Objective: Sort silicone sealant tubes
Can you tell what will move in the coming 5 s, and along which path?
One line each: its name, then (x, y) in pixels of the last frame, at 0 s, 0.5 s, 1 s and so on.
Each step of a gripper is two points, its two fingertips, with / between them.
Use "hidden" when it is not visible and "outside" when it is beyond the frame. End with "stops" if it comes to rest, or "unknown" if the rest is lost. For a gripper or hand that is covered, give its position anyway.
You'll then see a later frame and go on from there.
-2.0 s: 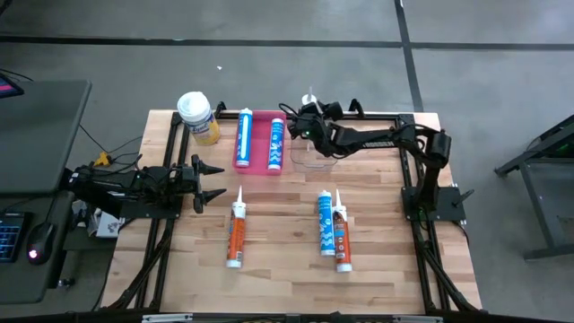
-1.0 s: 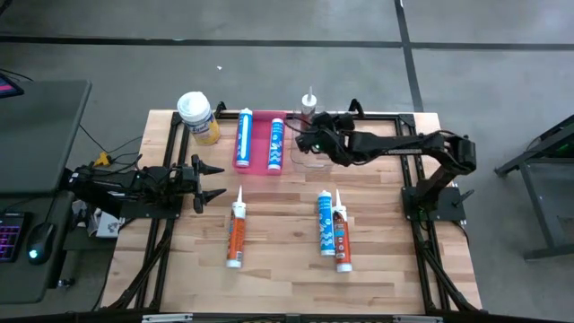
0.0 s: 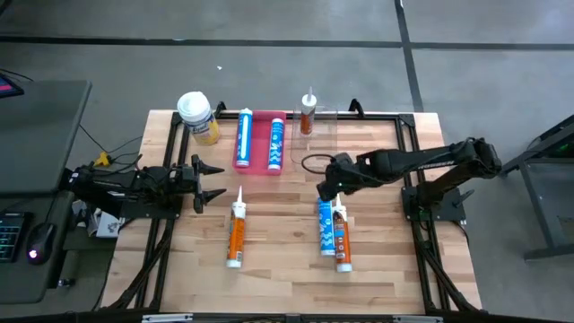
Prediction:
blue sealant tube: (326, 223) (326, 223) (326, 223) (326, 223) (326, 223) (324, 223) (321, 222) (316, 221) (311, 220) (307, 219) (303, 219)
robot's right gripper: (323, 191)/(339, 185) (337, 213)/(356, 212) (339, 227)/(358, 225) (339, 227)/(358, 224) (339, 226)/(357, 224) (335, 224)/(352, 223) (337, 220)/(355, 221) (335, 220)/(352, 222) (335, 219)/(352, 222) (337, 217)/(349, 219) (336, 215)/(347, 216)

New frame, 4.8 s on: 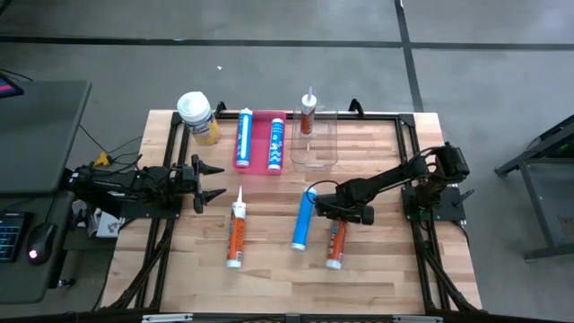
orange sealant tube with nozzle: (339, 233) (340, 233) (328, 233) (304, 230) (300, 189) (312, 146) (320, 136) (323, 140) (324, 132) (332, 118) (331, 117)
blue sealant tube: (304, 219) (302, 218) (302, 218) (303, 218) (308, 219) (311, 220) (314, 221) (316, 222) (316, 221) (313, 221) (311, 220)
robot's right gripper: (337, 215)/(348, 217) (333, 217)/(344, 218) (322, 218)/(332, 218) (293, 215)/(301, 214) (287, 175)/(296, 170) (303, 132)/(314, 124) (312, 123)/(323, 115) (314, 134)/(323, 125) (313, 125)/(319, 115) (322, 111)/(327, 101) (327, 108)/(332, 99)

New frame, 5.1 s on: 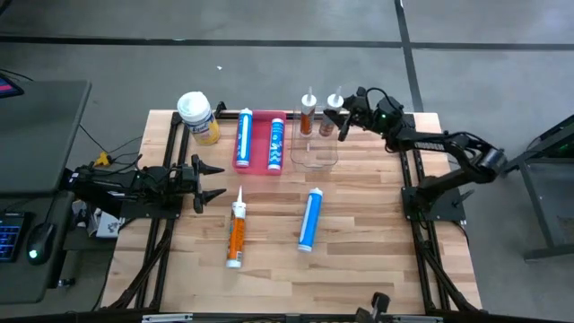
robot's right gripper: (324, 109)/(329, 100) (321, 111)/(326, 103) (317, 109)/(322, 100) (317, 111)/(322, 102) (317, 111)/(322, 103) (317, 113)/(323, 103) (315, 113)/(322, 102) (318, 109)/(326, 98) (319, 111)/(326, 100) (325, 117)/(333, 106) (327, 129)/(336, 118)

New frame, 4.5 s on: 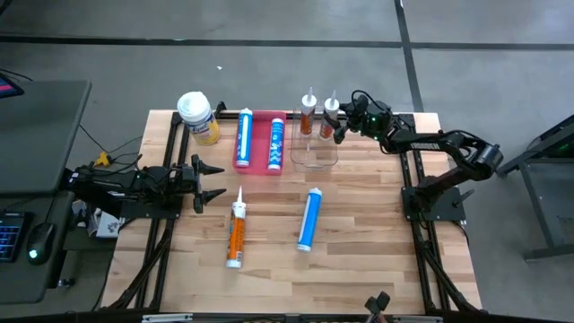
robot's right gripper: (325, 117)/(333, 106) (327, 129)/(336, 118) (332, 149)/(339, 136) (331, 167)/(336, 154) (329, 184)/(335, 173) (322, 203)/(332, 202) (310, 207)/(323, 208) (312, 205)/(327, 205) (315, 209)/(330, 210) (305, 211)/(320, 212) (303, 217)/(319, 217)

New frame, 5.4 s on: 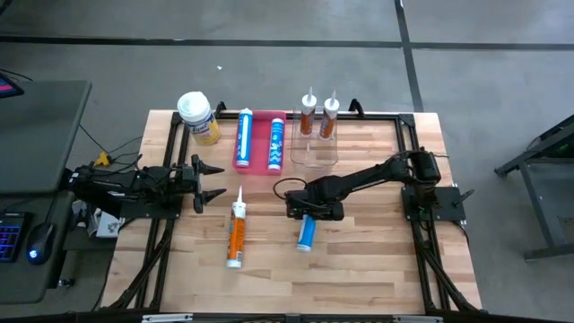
blue sealant tube: (309, 220) (309, 220) (309, 220) (311, 221) (311, 222) (295, 218) (274, 187) (261, 156) (253, 137) (258, 136) (258, 139)
robot's right gripper: (302, 218)/(318, 219) (301, 218)/(316, 219) (303, 217)/(318, 218) (305, 217)/(317, 218) (304, 223)/(315, 221) (287, 225)/(297, 221) (262, 187)/(272, 184) (249, 157)/(259, 156) (245, 137)/(254, 137) (250, 132)/(260, 132) (252, 133)/(261, 133)

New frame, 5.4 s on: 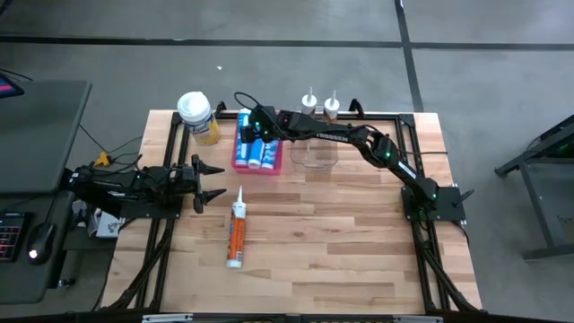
robot's right gripper: (248, 135)/(263, 134) (241, 137)/(256, 136) (231, 131)/(244, 129) (227, 135)/(239, 134) (230, 133)/(242, 134) (234, 134)/(247, 136) (226, 130)/(239, 132) (221, 130)/(233, 131) (226, 144)/(239, 141) (245, 172)/(258, 164) (259, 182)/(270, 169)

